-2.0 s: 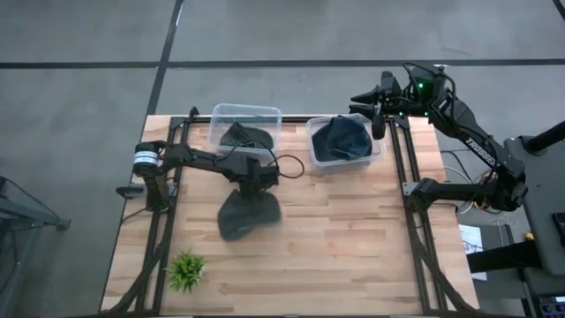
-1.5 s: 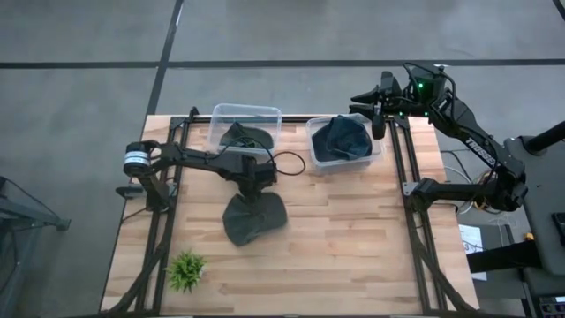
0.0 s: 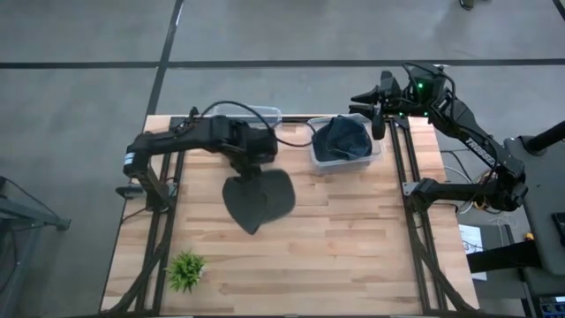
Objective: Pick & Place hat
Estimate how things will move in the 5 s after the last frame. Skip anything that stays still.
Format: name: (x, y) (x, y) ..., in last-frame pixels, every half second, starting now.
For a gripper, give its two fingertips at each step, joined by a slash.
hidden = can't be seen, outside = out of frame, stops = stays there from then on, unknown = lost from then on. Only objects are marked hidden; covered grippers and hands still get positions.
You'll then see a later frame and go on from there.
dark green cap: (258, 200) (261, 176) (252, 151) (256, 134) (257, 120) (248, 116) (245, 121) (239, 131) (236, 136) stops
clear plastic bin: (245, 132) (245, 132) (245, 132) (245, 132) (245, 132) (245, 132) (243, 132) (238, 135) (234, 139) stops
black handheld camera: hidden hidden hidden hidden (219, 309) (220, 304) (220, 301) (221, 300) (224, 300) stops
robot's left gripper: (258, 174)/(258, 175) (258, 151)/(258, 151) (250, 126)/(250, 127) (249, 114)/(249, 114) (254, 95)/(254, 96) (249, 96)/(249, 96) (247, 100)/(247, 100) (243, 111)/(243, 112) (241, 120)/(241, 120) stops
robot's right gripper: (348, 106)/(350, 100) (359, 112)/(360, 106) (382, 131)/(384, 125) (379, 138)/(381, 133) stops

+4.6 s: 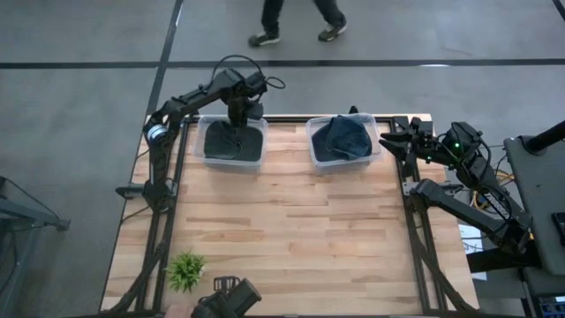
black handheld camera: (227, 300) (228, 299) (229, 297) (230, 297) (224, 299) (192, 307) hidden hidden hidden hidden hidden
robot's left gripper: (241, 126)/(241, 126) (243, 121)/(243, 122) (244, 119)/(245, 120) (245, 117)/(246, 121) (244, 110)/(246, 118) (237, 95)/(241, 105) (224, 88)/(228, 97) (214, 110)/(215, 120) (209, 139)/(209, 149) (212, 147)/(214, 154) (215, 154)/(218, 160)
robot's right gripper: (377, 140)/(379, 136) (377, 140)/(379, 136) (377, 140)/(379, 136) (377, 140)/(379, 136) (377, 140)/(379, 136) (377, 140)/(379, 136) (379, 140)/(380, 136) (397, 153)/(396, 148) (376, 155)/(376, 150) (369, 147)/(371, 144) (365, 150)/(367, 146)

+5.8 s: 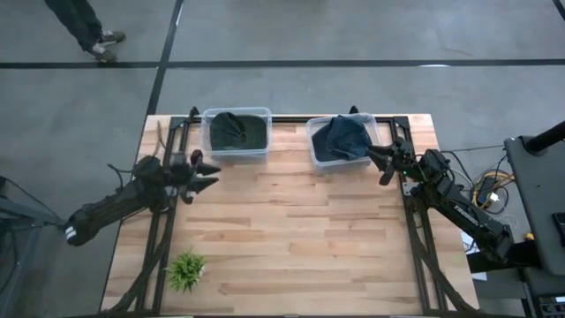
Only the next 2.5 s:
robot's left gripper: (221, 171)/(219, 179) (219, 156)/(223, 162) (223, 160)/(226, 167) (223, 160)/(226, 166) (216, 153)/(219, 160) (216, 152)/(218, 159)

